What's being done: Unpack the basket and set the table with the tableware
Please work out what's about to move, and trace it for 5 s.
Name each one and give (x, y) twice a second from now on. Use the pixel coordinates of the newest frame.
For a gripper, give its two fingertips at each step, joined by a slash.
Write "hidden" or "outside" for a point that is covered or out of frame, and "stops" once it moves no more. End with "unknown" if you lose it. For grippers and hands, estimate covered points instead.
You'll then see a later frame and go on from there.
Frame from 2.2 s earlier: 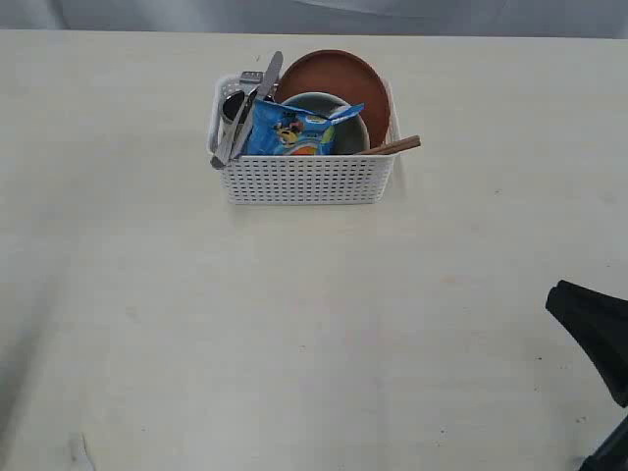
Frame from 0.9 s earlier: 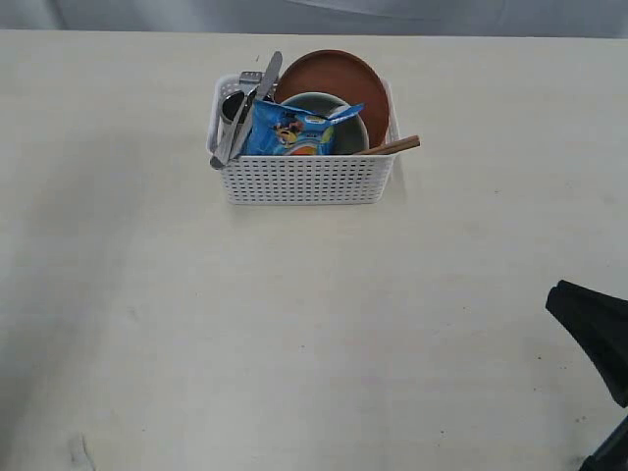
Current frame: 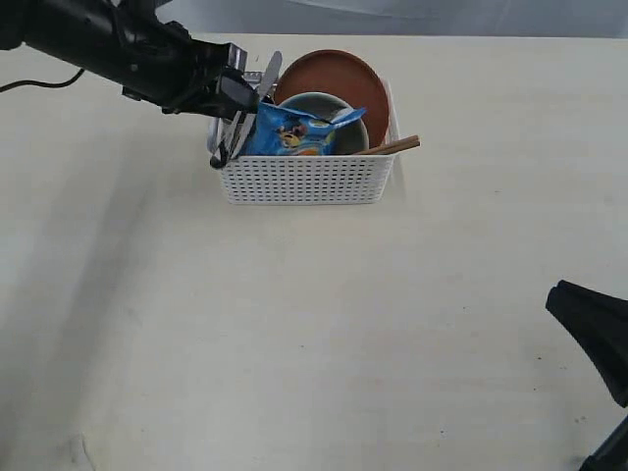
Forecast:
steel table knife: (255, 105) (255, 105) (255, 105) (253, 106) (243, 91) (189, 118) (123, 232) (121, 281) (128, 281) stops
steel fork: (237, 118) (237, 118) (239, 118) (243, 111) (234, 95) (180, 122) (113, 237) (108, 293) stops
robot's left gripper: (234, 108)/(261, 104) (220, 124)/(248, 123) (236, 140)/(264, 139) (244, 141)/(253, 141) (243, 108)/(252, 108) (192, 115)/(202, 114) (100, 307)/(111, 305) (84, 322)/(122, 315) (97, 285)/(122, 281) (103, 263)/(114, 261) (98, 262)/(114, 259)

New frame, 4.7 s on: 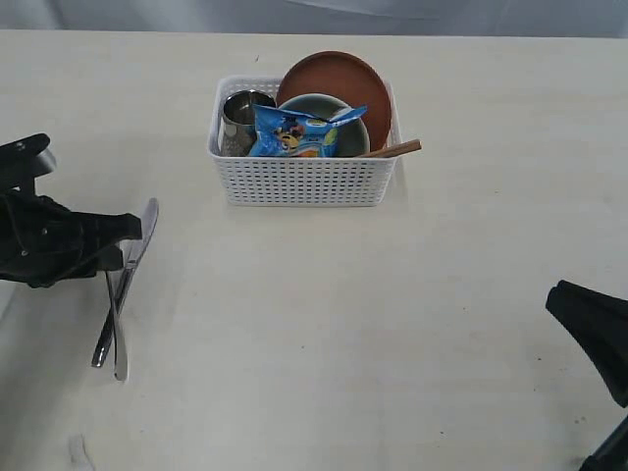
steel fork: (113, 296) (108, 296) (120, 287) (140, 274) (209, 317) (210, 305) (198, 304) (193, 304) (187, 305) (173, 306) (133, 299)
robot's left gripper: (95, 264)/(122, 258) (101, 267)/(116, 264) (112, 256)/(113, 256) (124, 206)/(126, 206) (250, 283)/(250, 284) (236, 269)/(237, 270) (204, 256)/(205, 256) (200, 258)/(223, 274) (213, 241)/(238, 251) (220, 257)/(221, 258) (131, 234)/(133, 235)

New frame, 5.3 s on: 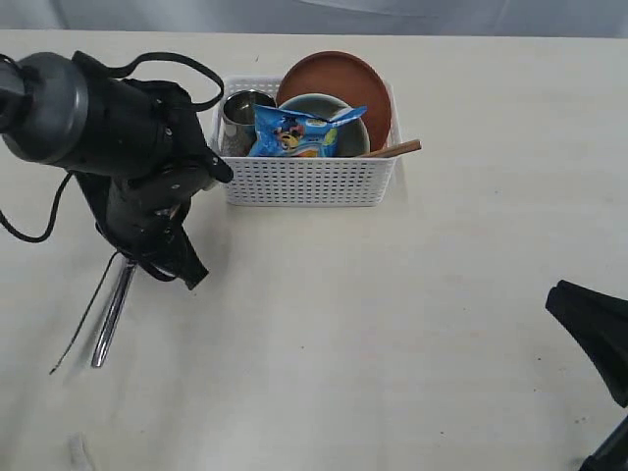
steel fork: (98, 292) (137, 294) (147, 293) (149, 292) (149, 292) (156, 286) (170, 274) (166, 275) stops
robot's left gripper: (130, 243)/(131, 245) (165, 241)/(166, 242) (155, 243)/(175, 260) (157, 239)/(200, 267) (146, 244)/(196, 252) (158, 280)/(176, 281) (172, 262)/(175, 262) (158, 267)/(178, 267) (119, 247)/(158, 251) (105, 287)/(138, 289) (123, 292)/(134, 292)

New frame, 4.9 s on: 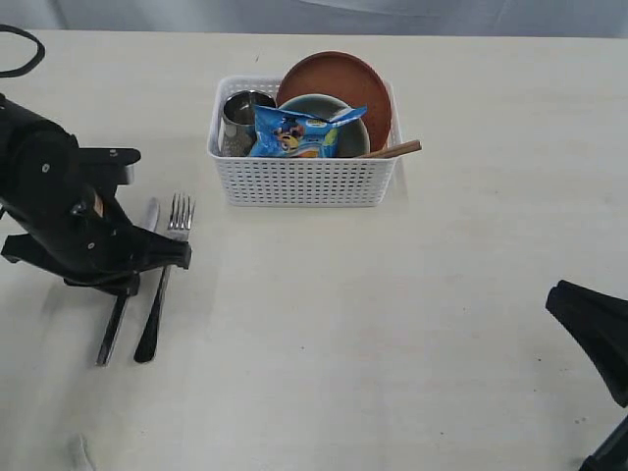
steel table knife: (129, 281) (139, 269) (142, 273) (146, 279) stops
steel fork: (164, 276) (164, 276) (165, 276) (171, 276) (181, 278) stops
robot's left gripper: (118, 294)/(134, 295) (132, 283)/(142, 284) (138, 293)/(148, 293) (142, 298)/(152, 298) (100, 234)/(144, 240) (169, 233)/(209, 232) (200, 84)/(239, 79) (218, 87)/(252, 94) (245, 74)/(272, 90) (247, 73)/(271, 92) (238, 88)/(261, 107)

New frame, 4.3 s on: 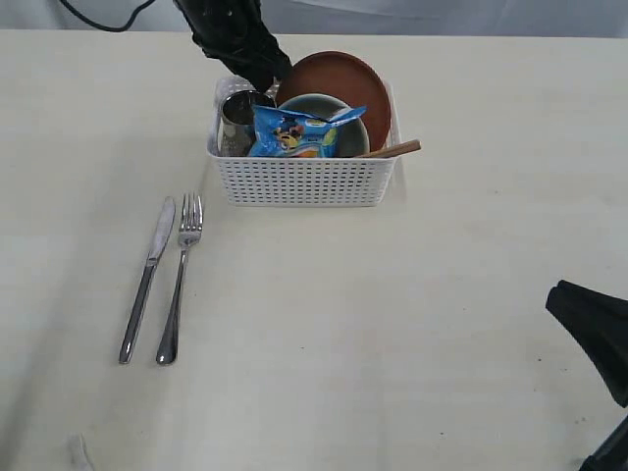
steel mug: (247, 124) (249, 125) (251, 126) (253, 127) (252, 82) (277, 67) (366, 117) (329, 203) (262, 149) (238, 145) (234, 146)
white perforated basket: (304, 142) (304, 142) (304, 142) (304, 142) (304, 142) (304, 142) (304, 142) (304, 142) (306, 103) (308, 99) (308, 97)
brown plate: (334, 104) (334, 104) (335, 103) (336, 103) (332, 102) (329, 101) (328, 101) (328, 101) (335, 74) (338, 71) (339, 70)
grey-green bowl: (322, 132) (324, 132) (326, 133) (329, 133) (328, 131) (330, 131) (332, 131) (332, 131) (317, 94) (319, 90) (320, 88)
blue snack bag: (297, 135) (299, 136) (300, 137) (301, 138) (302, 136) (305, 135) (307, 135) (307, 135) (294, 89) (294, 85) (293, 83)
brown wooden chopsticks: (360, 158) (360, 158) (360, 158) (360, 158) (360, 158) (360, 158) (360, 158) (360, 158) (324, 125) (322, 120) (322, 119)
robot's left gripper: (240, 69)/(266, 88) (244, 82)/(268, 101) (238, 103)/(258, 119) (243, 110)/(245, 112) (231, 61)/(234, 63) outside (343, 78)/(347, 81) (306, 174)/(310, 177) (238, 129)/(242, 130) (211, 114)/(214, 116) (207, 122)/(222, 129)

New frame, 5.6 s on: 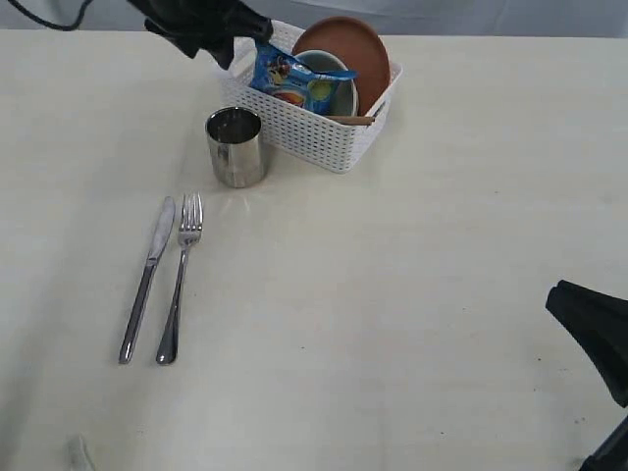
robot's left gripper: (193, 50)/(226, 62) outside outside outside outside outside outside outside stops
robot's right gripper: (549, 292)/(550, 292) (549, 292)/(550, 292) (549, 292)/(550, 292) (549, 292)/(550, 292) (549, 292)/(550, 292) (549, 292)/(550, 292) (549, 292)/(550, 292) (549, 292)/(550, 292) (549, 292)/(550, 292) outside outside

